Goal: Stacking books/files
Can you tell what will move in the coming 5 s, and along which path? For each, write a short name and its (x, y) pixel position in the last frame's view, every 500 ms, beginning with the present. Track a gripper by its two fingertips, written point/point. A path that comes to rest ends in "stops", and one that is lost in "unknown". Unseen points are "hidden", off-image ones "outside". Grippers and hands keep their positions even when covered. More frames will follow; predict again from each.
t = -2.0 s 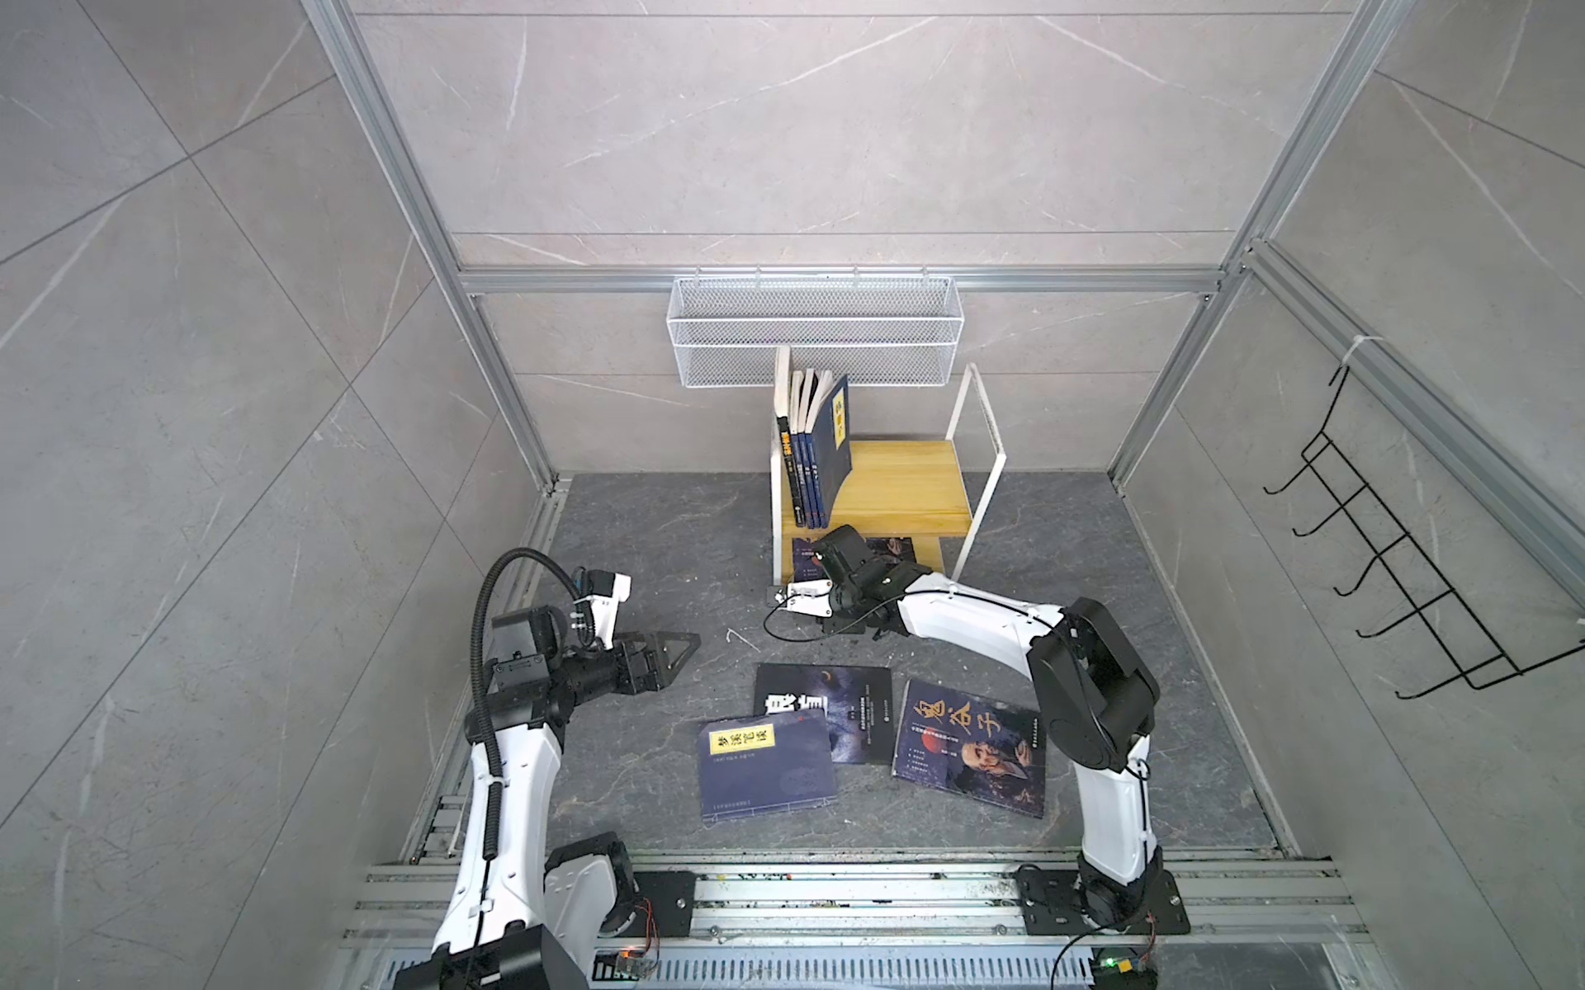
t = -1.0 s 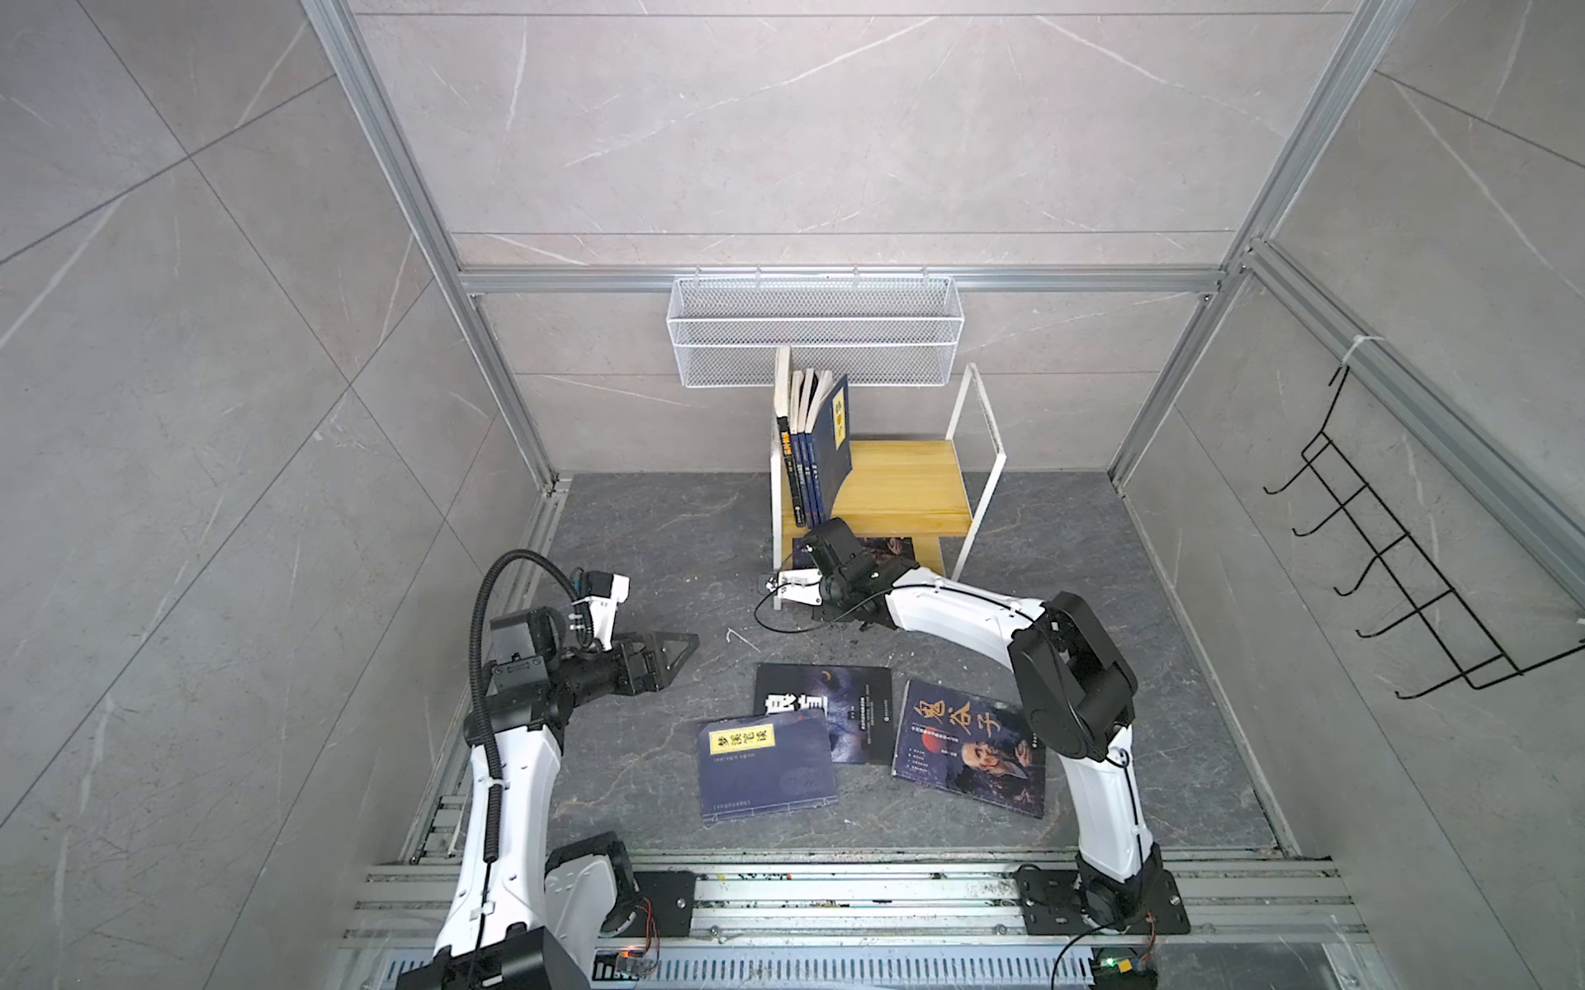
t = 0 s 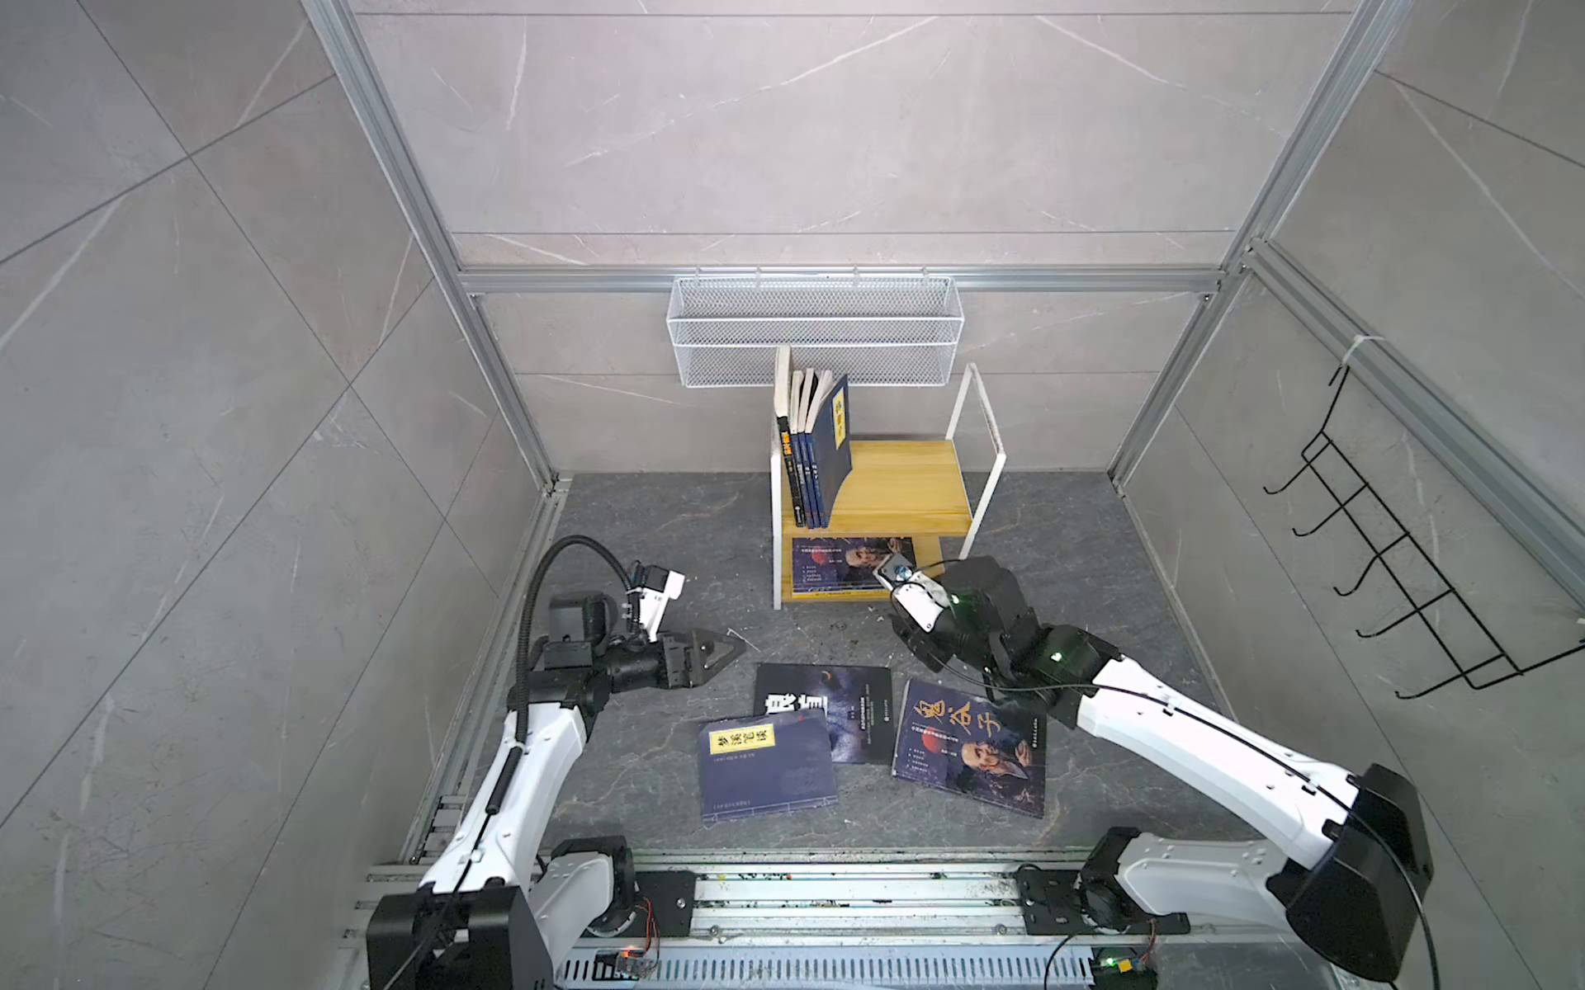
purple portrait book with orange lettering: (968, 745) (968, 745) (968, 745) (968, 745) (968, 745) (968, 745) (967, 745) (969, 742) (971, 735) (961, 718) (931, 681)
robot's left gripper: (714, 646)/(744, 646) (797, 635)/(828, 637) (850, 701)/(883, 694) (905, 719)/(939, 711) (880, 749)/(917, 741) (893, 777)/(928, 764) (895, 786)/(930, 770) (903, 781)/(926, 770) (919, 752)/(937, 745) (928, 739)/(935, 737) (885, 702)/(892, 700)
robot's right gripper: (891, 617)/(914, 589) (953, 674)/(993, 667) (1005, 723)/(1043, 732) (1018, 726)/(1049, 741) (1017, 723)/(1045, 738) (1017, 722)/(1043, 737) (1014, 718)/(1040, 734) (1015, 716)/(1040, 731) (1014, 714)/(1039, 730) (1013, 700)/(1046, 722) (1005, 669)/(1051, 683)

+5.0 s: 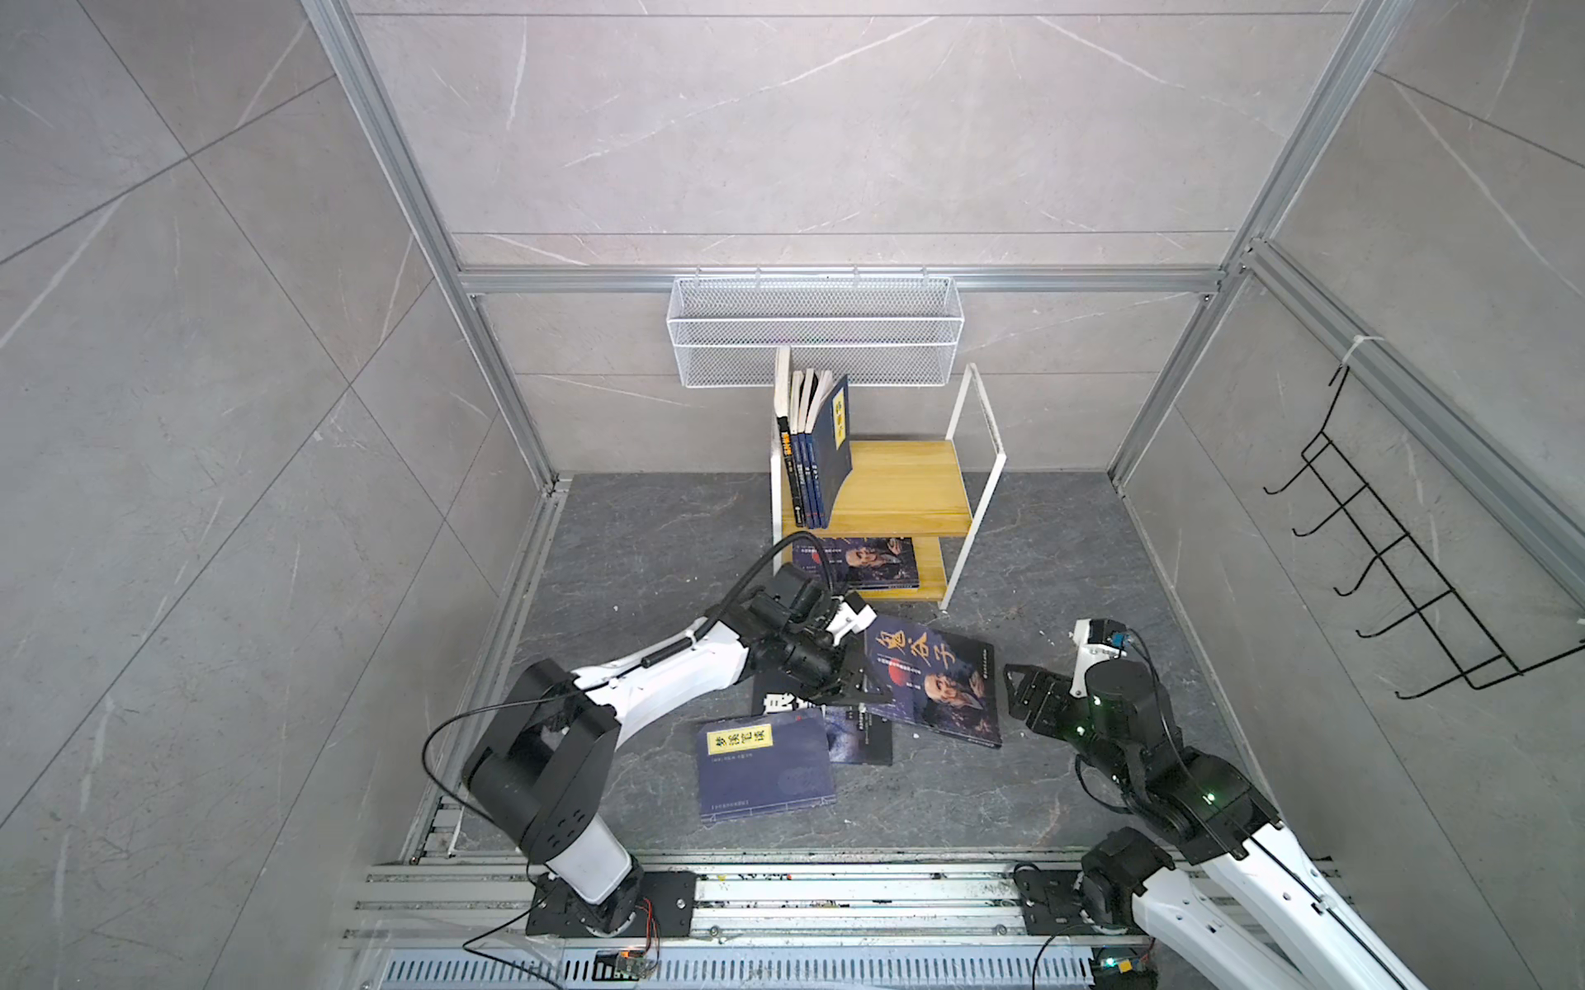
purple portrait book with orange lettering: (931, 681) (859, 632) (817, 610) (813, 609) (811, 613) (841, 621) (877, 605) (877, 582) (863, 570) stops
robot's left gripper: (885, 702)/(892, 700) (817, 667)/(822, 663) (776, 652)/(779, 649) (771, 650)/(773, 646) (768, 650)/(770, 646) (710, 627)/(730, 612) (615, 624)/(659, 598) (604, 622)/(651, 597) stops
robot's right gripper: (1005, 669)/(1051, 683) (924, 691)/(971, 664) (835, 712)/(858, 666) (817, 668)/(834, 634) (814, 645)/(817, 638) (850, 651)/(852, 645) (897, 627)/(900, 621) (878, 608)/(879, 602) (866, 587)/(867, 582) (864, 611)/(864, 605) (860, 601)/(861, 595)

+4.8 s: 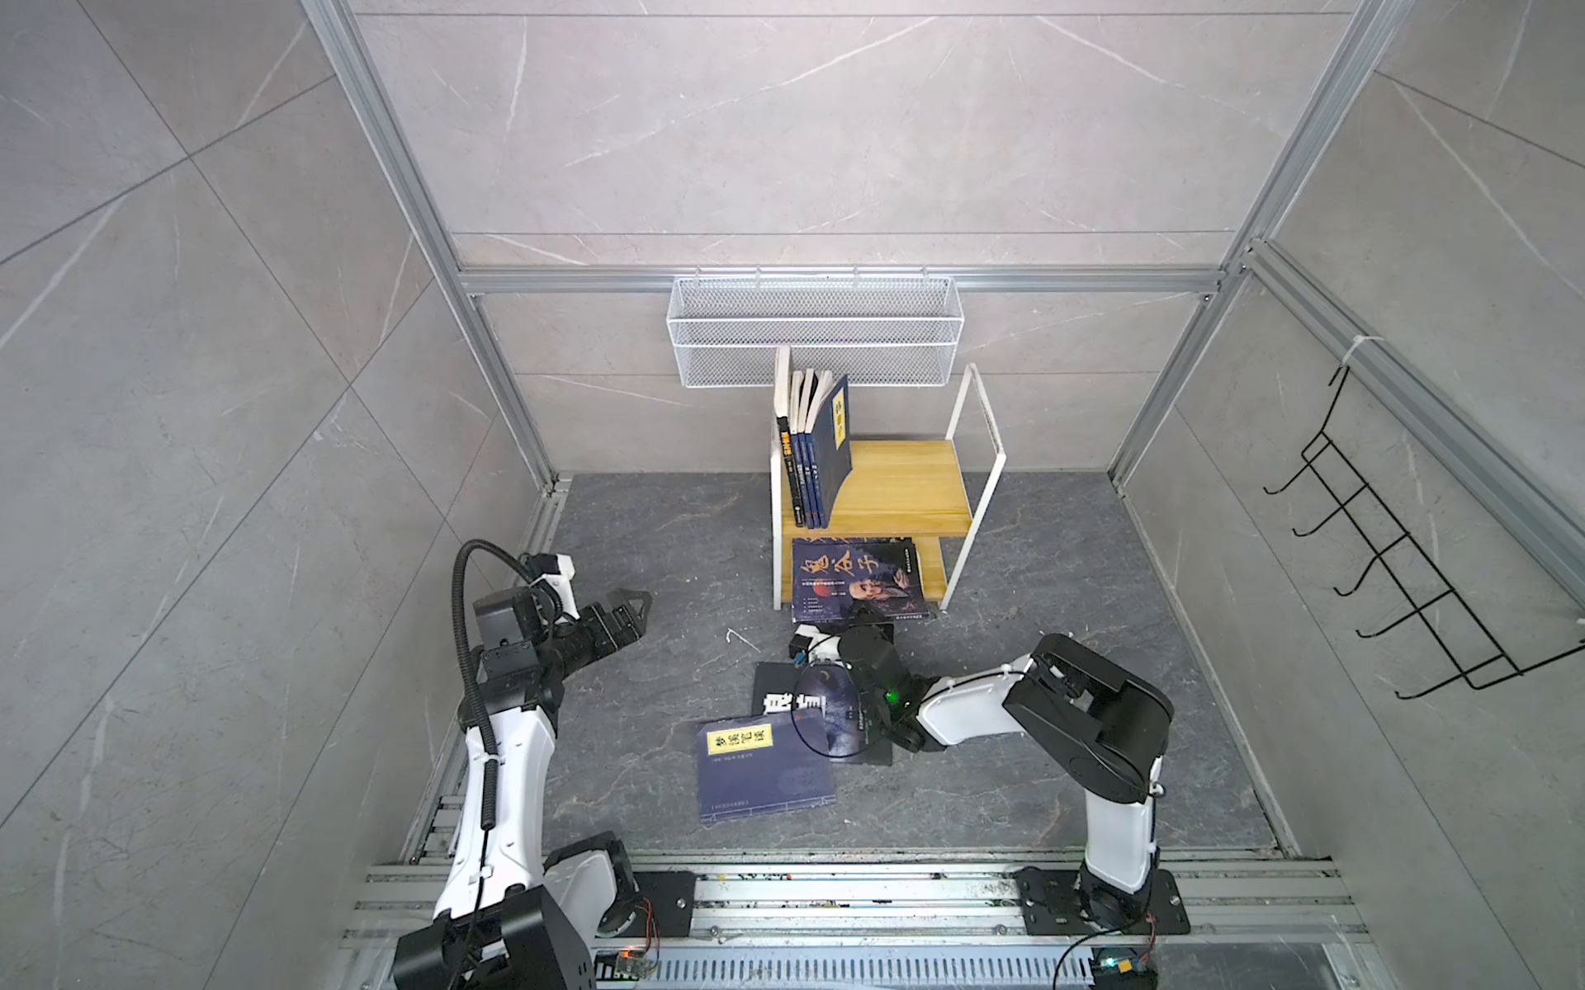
robot's right gripper: (861, 608)/(861, 602) (858, 587)/(858, 581) (860, 613)/(858, 583) (878, 617)/(878, 588) (874, 599)/(875, 577) (861, 600)/(864, 574) (831, 599)/(834, 571) (828, 595)/(831, 574) (835, 594)/(839, 567) (861, 604)/(863, 572) (890, 596)/(892, 566)

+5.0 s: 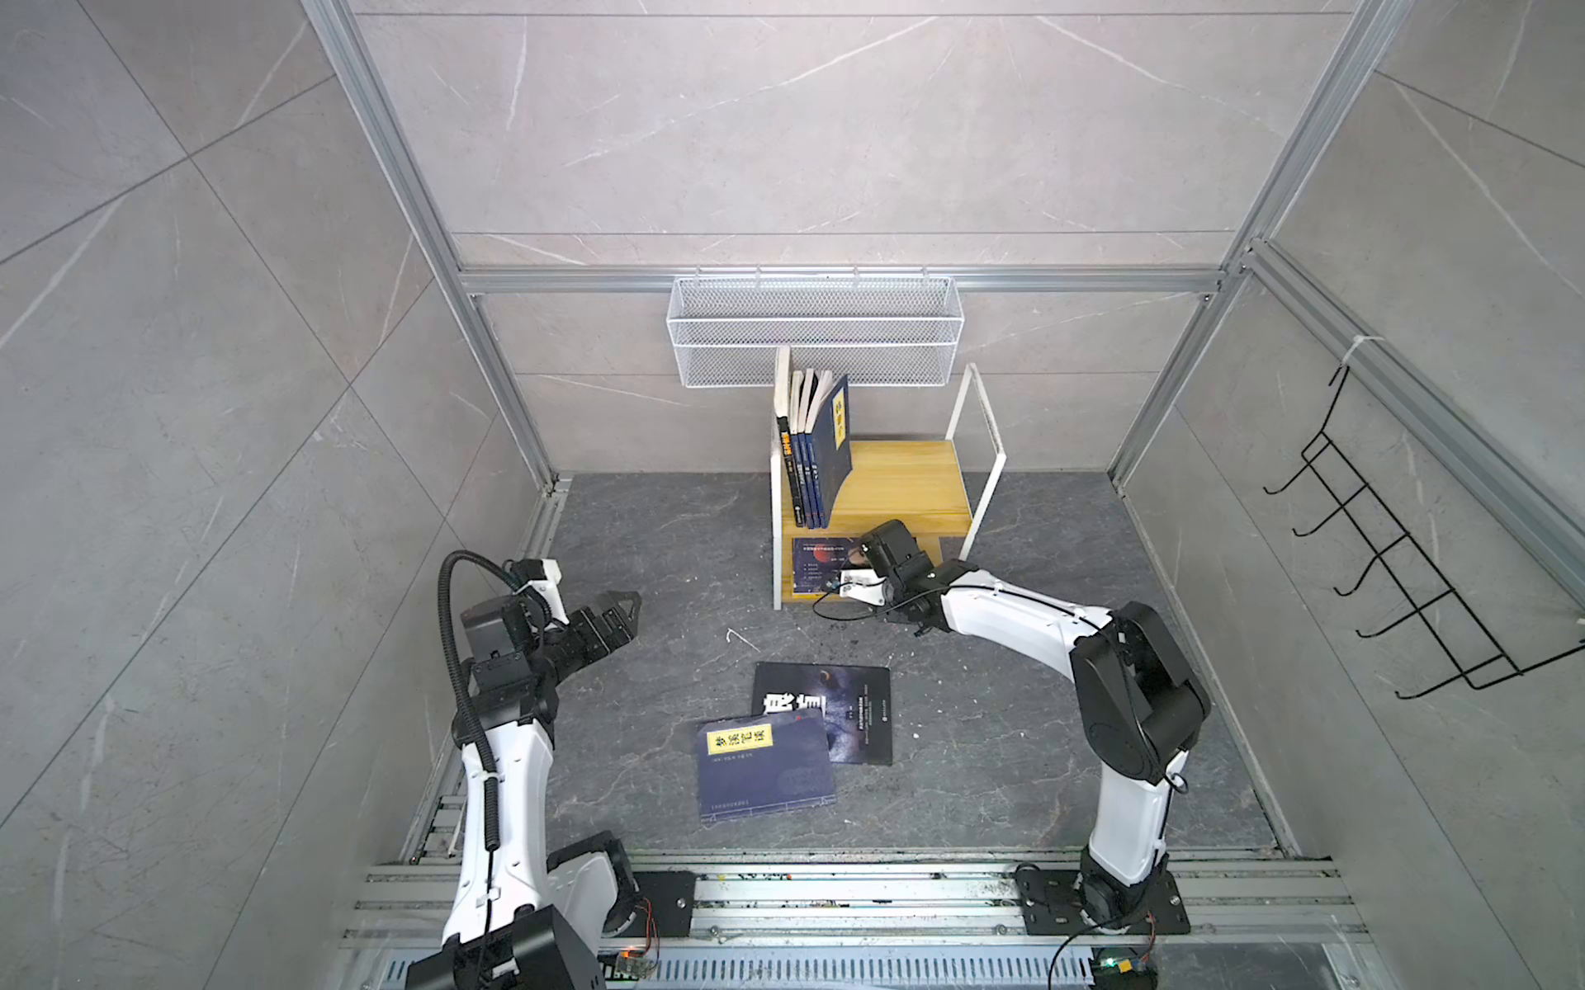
blue book with yellow label: (765, 765) (765, 765) (765, 765) (765, 765) (765, 765) (765, 765) (765, 765) (765, 765) (766, 764) (769, 756) (778, 719)
robot's left gripper: (588, 623)/(636, 597) (588, 623)/(636, 597) (588, 623)/(636, 597) (608, 619)/(652, 600) (619, 627)/(668, 626) (645, 663)/(690, 680) (673, 691)/(710, 714) (692, 713)/(715, 727) (699, 728)/(710, 734) (706, 726)/(708, 726) (725, 680)/(726, 680)
robot's right gripper: (890, 596)/(892, 566) (894, 589)/(897, 565) (890, 583)/(894, 560) (870, 601)/(875, 571) (834, 682)/(835, 668) (809, 732)/(809, 728) (803, 715)/(804, 713) (804, 713)/(805, 711) (806, 711)/(806, 709) (808, 713)/(808, 706) (802, 755)/(802, 717)

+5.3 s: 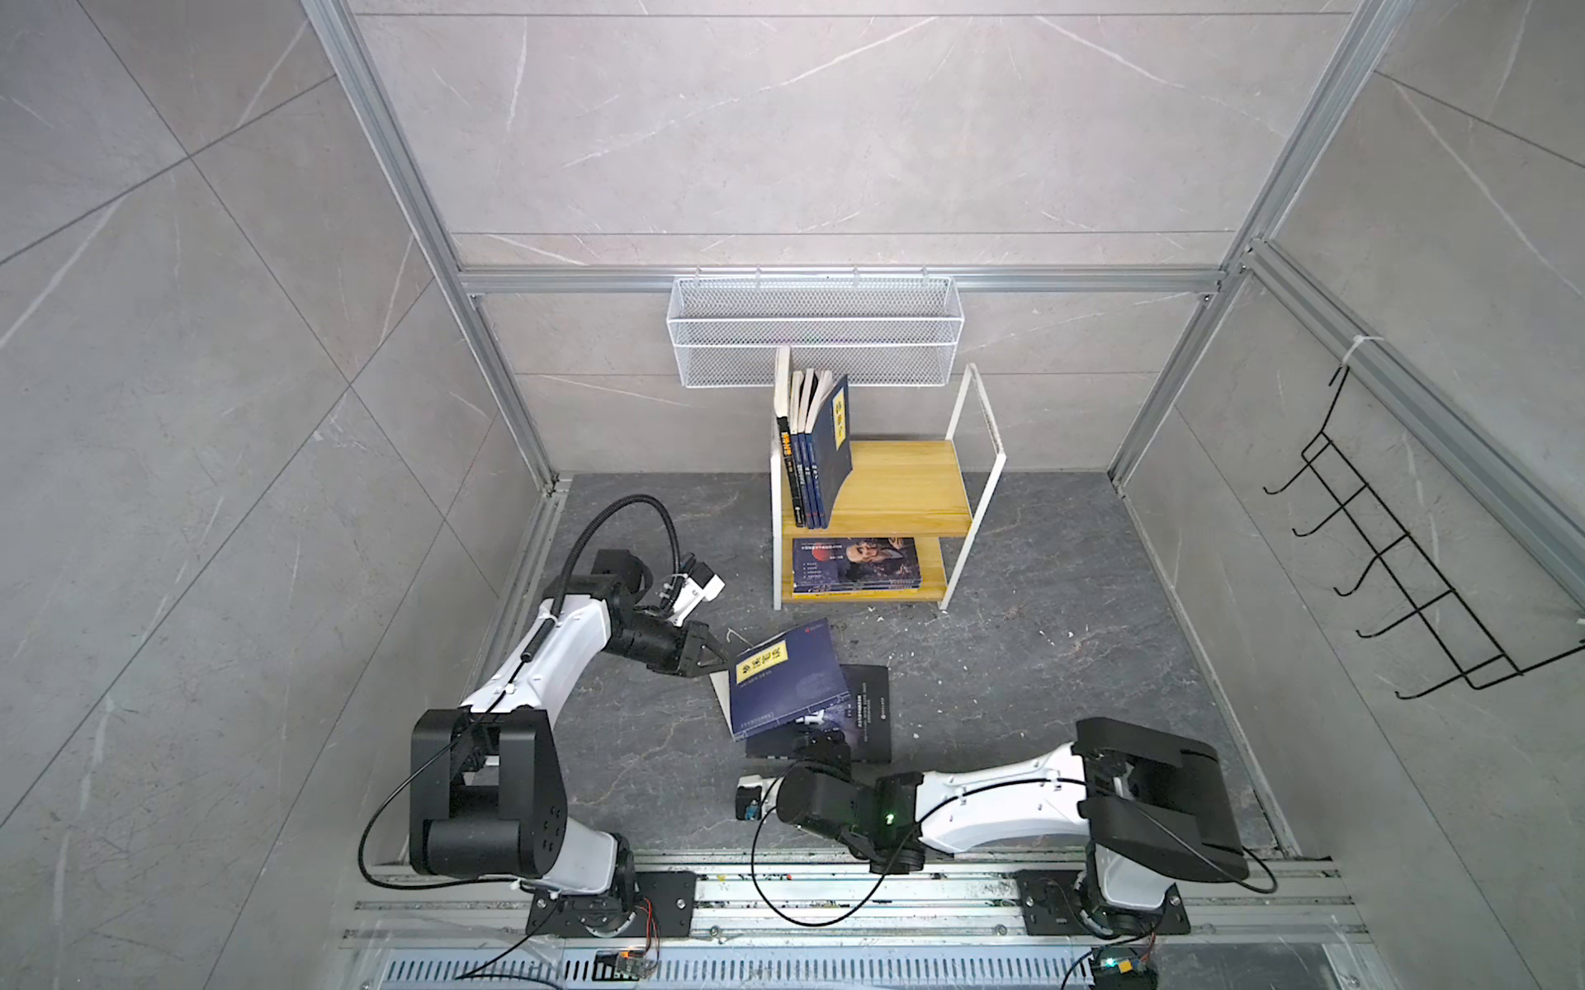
blue book with yellow label: (788, 678) (783, 681) (780, 683) (782, 681) (784, 676) (782, 663) (795, 650) (806, 650) (827, 645) (852, 637) (877, 619)
robot's left gripper: (732, 663)/(733, 663) (696, 658)/(739, 659) (677, 682)/(716, 658) (707, 697)/(731, 669) (739, 689)/(751, 671) (743, 665)/(745, 662) (757, 645)/(759, 642) (764, 649)/(766, 646) (768, 656)/(769, 653) (719, 641)/(736, 621) (661, 637)/(697, 627)
robot's right gripper: (796, 776)/(795, 728) (796, 749)/(800, 709) (805, 637)/(807, 634) (817, 652)/(817, 651) (817, 653)/(818, 651) (824, 655)/(828, 647) (816, 685)/(830, 662) (805, 695)/(818, 668) (810, 676)/(812, 673) (852, 672)/(853, 668) (878, 633)/(879, 629)

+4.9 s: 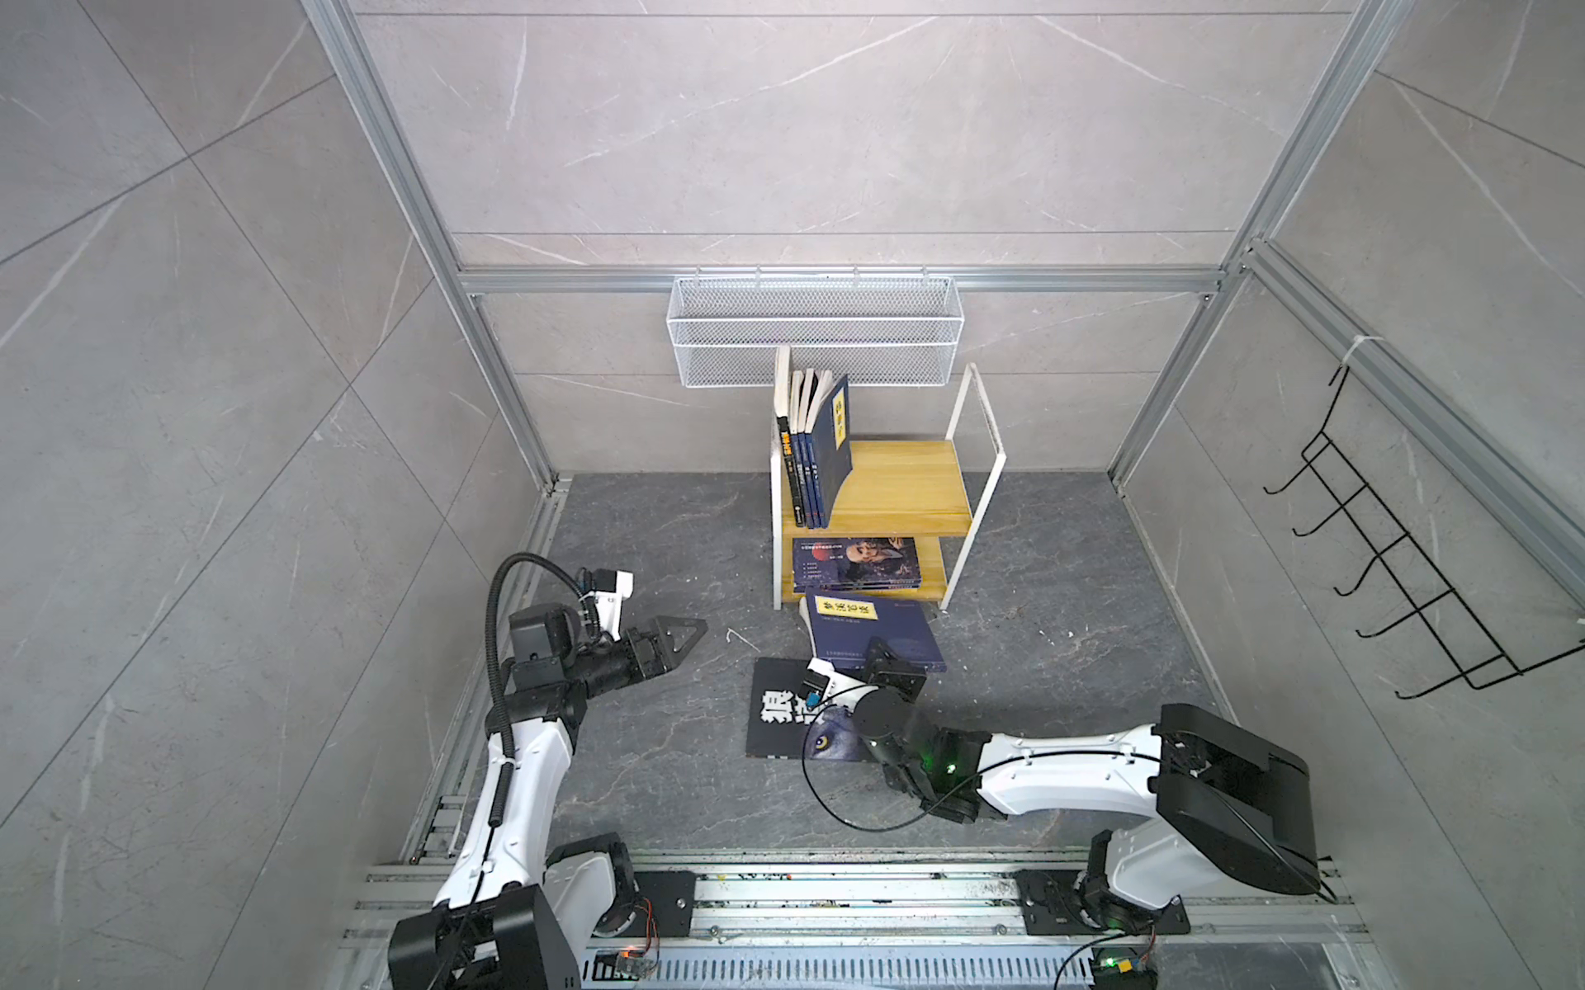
blue book with yellow label: (872, 631) (873, 595) (866, 568) (854, 557) (855, 569) (857, 563) stops
robot's left gripper: (672, 638)/(704, 626) (640, 638)/(686, 631) stops
robot's right gripper: (874, 643)/(875, 640) (868, 596)/(869, 592) (866, 578)/(867, 574) (848, 573)/(849, 570) (857, 593)/(856, 585) (859, 578)/(859, 574) (859, 597)/(858, 573) (856, 599)/(856, 573) (852, 591)/(852, 564) (853, 607)/(853, 576) (854, 592)/(855, 563)

